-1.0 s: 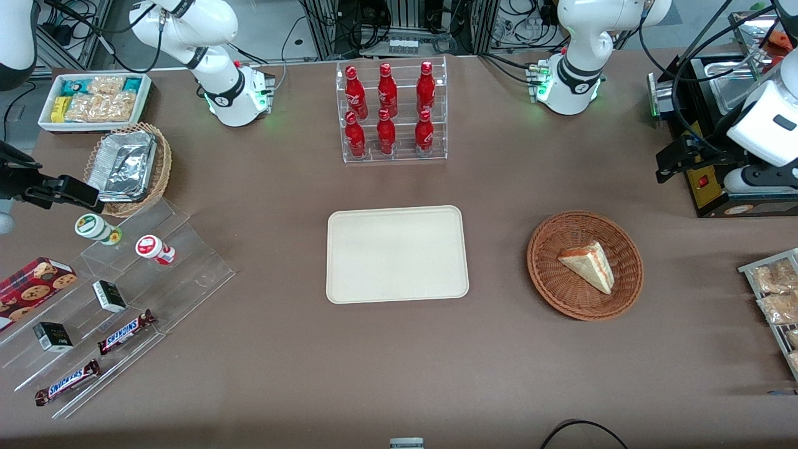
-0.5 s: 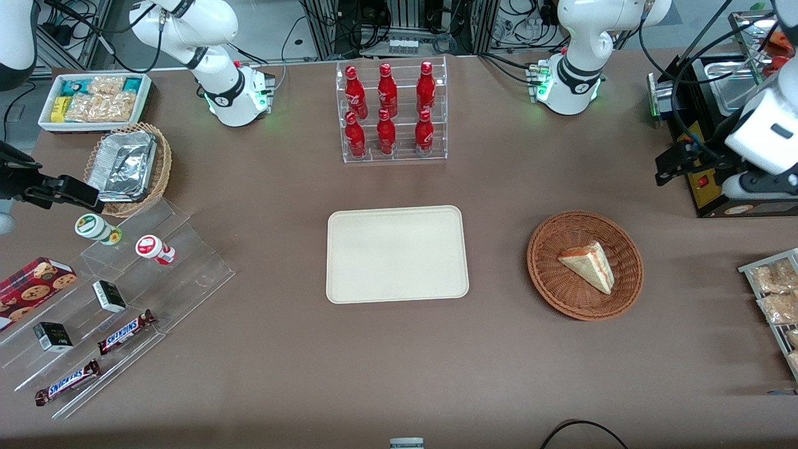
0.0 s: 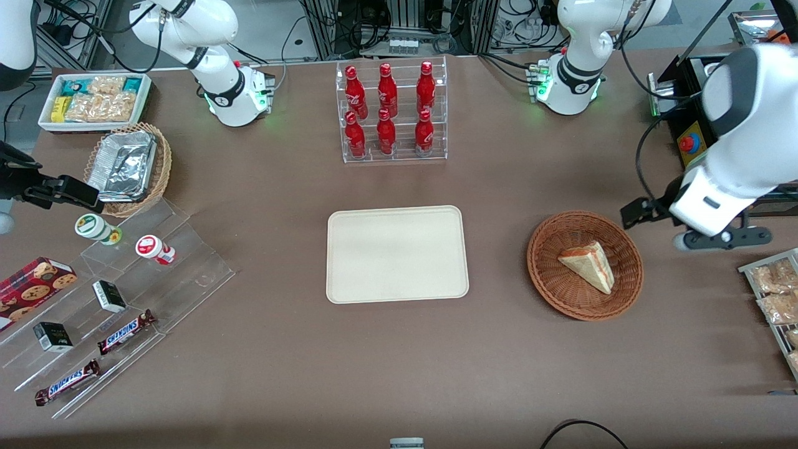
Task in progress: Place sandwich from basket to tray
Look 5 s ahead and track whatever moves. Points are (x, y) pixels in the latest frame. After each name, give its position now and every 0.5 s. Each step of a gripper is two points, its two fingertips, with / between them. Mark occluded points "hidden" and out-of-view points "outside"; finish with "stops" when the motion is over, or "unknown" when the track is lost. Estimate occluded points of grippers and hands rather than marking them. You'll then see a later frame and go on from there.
triangular sandwich: (591, 264) (591, 264) (591, 264) (591, 264) (591, 264) (591, 264) (592, 263) (596, 260) (589, 256) (522, 249) (466, 247)
gripper: (627, 224)/(673, 221) (602, 247)/(638, 233) (595, 254)/(623, 235) (589, 256)/(614, 236) (585, 262)/(609, 243) (581, 265)/(605, 246) (584, 262)/(597, 251) (597, 252)/(602, 248) (589, 246)/(595, 242) (521, 233)/(527, 231) (454, 227)/(460, 226)

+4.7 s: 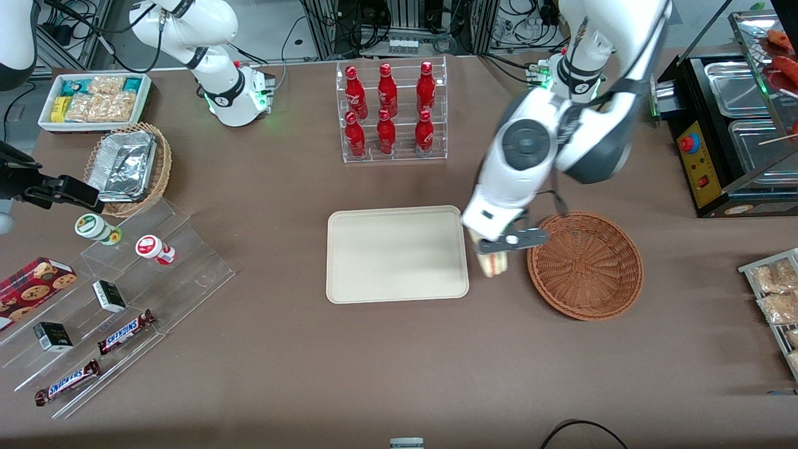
triangular sandwich: (490, 248) (443, 247) (406, 246) (401, 247) stops
gripper: (487, 230)/(493, 229) (429, 230)/(435, 230) (399, 231)/(404, 231) (398, 236)/(403, 236) (397, 236)/(403, 237) (385, 236)/(412, 237) (384, 250)/(420, 247) (431, 259)/(470, 249) (522, 228)/(569, 220) (615, 190)/(666, 187) (663, 163)/(717, 163)

